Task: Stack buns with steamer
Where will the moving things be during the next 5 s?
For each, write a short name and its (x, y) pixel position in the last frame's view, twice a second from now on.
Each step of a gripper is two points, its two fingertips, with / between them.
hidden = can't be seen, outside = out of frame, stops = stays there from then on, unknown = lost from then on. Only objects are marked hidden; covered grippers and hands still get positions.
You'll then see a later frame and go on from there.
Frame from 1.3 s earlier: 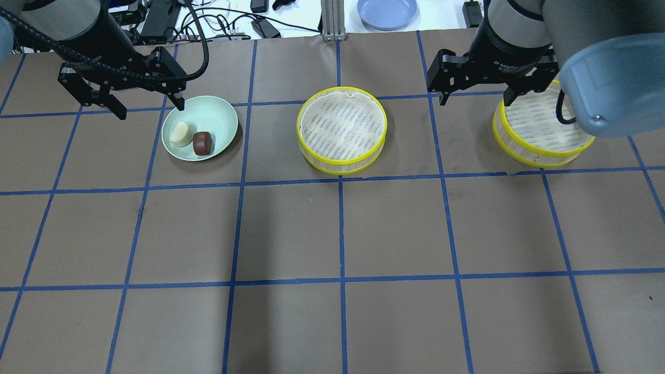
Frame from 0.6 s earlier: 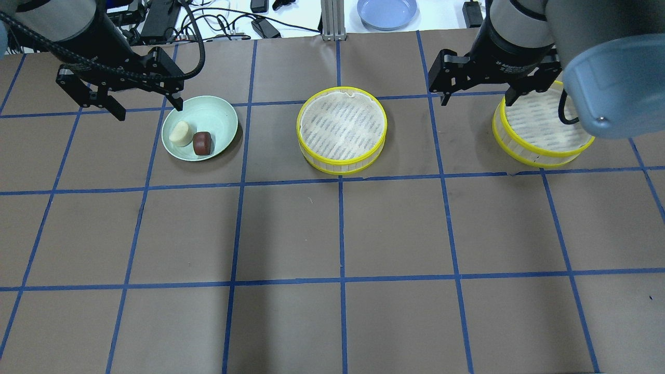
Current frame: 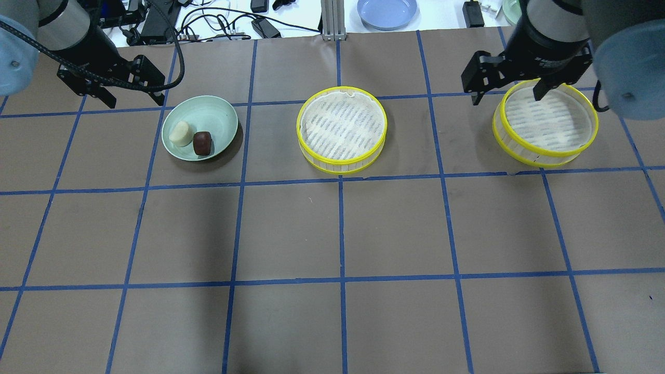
white bun: (181, 133) (181, 133) (181, 133) (178, 126) (179, 117) (222, 87) (301, 98) (325, 109) hidden hidden hidden
yellow-rimmed steamer basket: (544, 123) (544, 123) (544, 123) (544, 123) (545, 123) (548, 121) (527, 104) (493, 97) (455, 95) (418, 93) (388, 97)
robot's left gripper: (117, 105)/(162, 102) (138, 104)/(175, 106) (157, 117)/(187, 119) (173, 133)/(192, 134) (179, 117)/(186, 116) (229, 85)/(233, 83) (307, 96)/(310, 94) (322, 117)/(338, 107) (311, 113)/(341, 95) (239, 101)/(273, 92) (188, 118)/(223, 113)
robot's right gripper: (476, 100)/(532, 97) (556, 98)/(608, 95) (584, 107)/(626, 102) (577, 113)/(613, 109) (580, 117)/(597, 116) (593, 111)/(596, 110) (580, 95)/(584, 95) (538, 91)/(542, 91) (516, 94)/(520, 94) (467, 94)/(471, 94) (413, 100)/(416, 100)

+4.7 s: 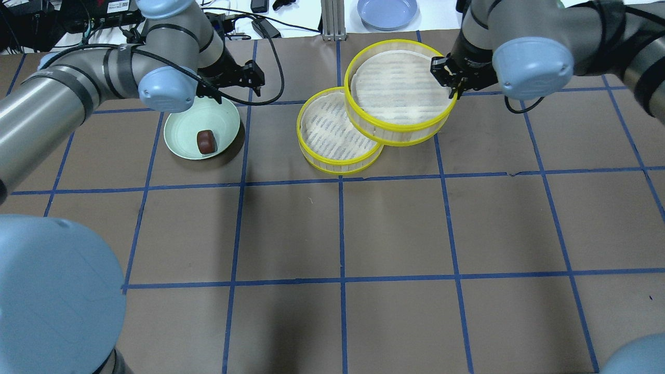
brown bun: (206, 141) (206, 141) (206, 141) (205, 140) (207, 111) (259, 78) (287, 90) (315, 102) (329, 108) stops
yellow-rimmed steamer basket: (400, 92) (377, 101) (354, 109) (343, 113) stops
robot's left gripper: (205, 103)/(241, 98) (185, 134)/(219, 129) (189, 149)/(218, 144) (201, 131)/(209, 129) (207, 103)/(213, 101) (257, 81)/(261, 78) (308, 84)/(311, 81) (312, 89)/(330, 70) (302, 90)/(332, 61) (235, 88)/(273, 71) (158, 88)/(205, 80)
robot's right gripper: (439, 95)/(442, 95) (400, 110)/(404, 111) (391, 119)/(395, 120) (391, 120)/(394, 121) (387, 123)/(391, 124) (386, 125)/(393, 126) (376, 113)/(412, 121) (411, 92)/(456, 98) (439, 95)/(494, 97) (452, 109)/(514, 108) (455, 121)/(518, 119)

